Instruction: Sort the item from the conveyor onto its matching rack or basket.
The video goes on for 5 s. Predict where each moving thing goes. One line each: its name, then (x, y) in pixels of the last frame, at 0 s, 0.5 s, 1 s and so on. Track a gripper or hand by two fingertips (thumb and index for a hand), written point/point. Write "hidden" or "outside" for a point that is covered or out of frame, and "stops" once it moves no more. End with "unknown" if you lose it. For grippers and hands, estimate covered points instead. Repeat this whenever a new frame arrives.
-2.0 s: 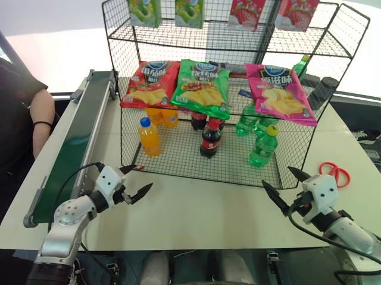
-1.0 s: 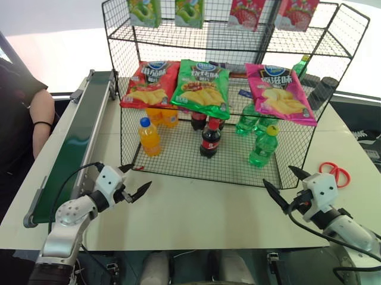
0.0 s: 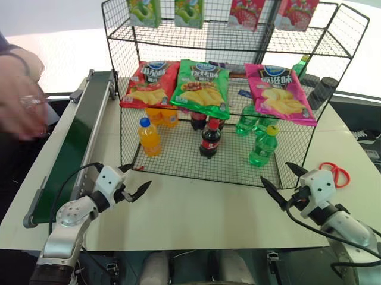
green soda bottle with yellow cap: (264, 147) (264, 147) (263, 146) (204, 135) (96, 95) (68, 56) (88, 64) (85, 70) (81, 79) (76, 89) (70, 101)
left gripper: (134, 163)/(152, 180) (134, 163)/(152, 180) (136, 161)/(153, 178) (136, 161)/(153, 178) (134, 160)/(152, 176) (113, 155)/(135, 166) (50, 150)/(82, 147) (45, 155)/(78, 152) (42, 157)/(75, 153) (38, 159)/(71, 152) (37, 159)/(70, 152)
right gripper: (260, 176)/(285, 162) (258, 175)/(283, 162) (258, 174)/(283, 161) (257, 173)/(281, 159) (256, 171)/(280, 157) (248, 168)/(271, 153) (215, 167)/(235, 147) (199, 174)/(219, 152) (193, 178)/(211, 155) (190, 179)/(209, 156) (189, 179)/(207, 156)
human hand: (43, 121)/(42, 134) (221, 133)/(235, 143) (267, 127)/(278, 130) (192, 117)/(203, 116) (63, 80)/(73, 69) (50, 40)/(59, 35) (74, 48)/(83, 44) outside outside outside outside

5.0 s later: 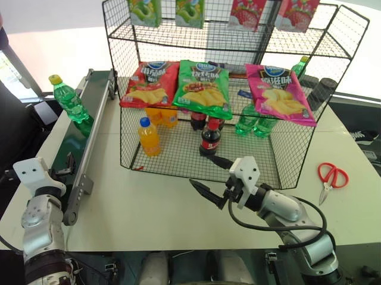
green soda bottle with yellow cap: (70, 101) (64, 114) (56, 130) (45, 148) (46, 141) (130, 154) (193, 161) (220, 155) (247, 148) (265, 148) (265, 144)
left gripper: (37, 159)/(70, 152) (38, 158)/(72, 151) (39, 157)/(73, 150) (43, 155)/(71, 149) (43, 148)/(71, 142) (127, 155)/(146, 167) (183, 160)/(196, 182) (180, 159)/(193, 181) (177, 157)/(189, 179) (179, 154)/(193, 178) (180, 154)/(194, 178)
right gripper: (189, 179)/(207, 156) (188, 180)/(204, 156) (185, 181)/(202, 156) (184, 182)/(201, 156) (183, 183)/(200, 159) (185, 180)/(199, 153) (189, 174)/(204, 148) (212, 162)/(233, 145) (235, 150)/(262, 142) (256, 145)/(281, 144) (254, 140)/(282, 140)

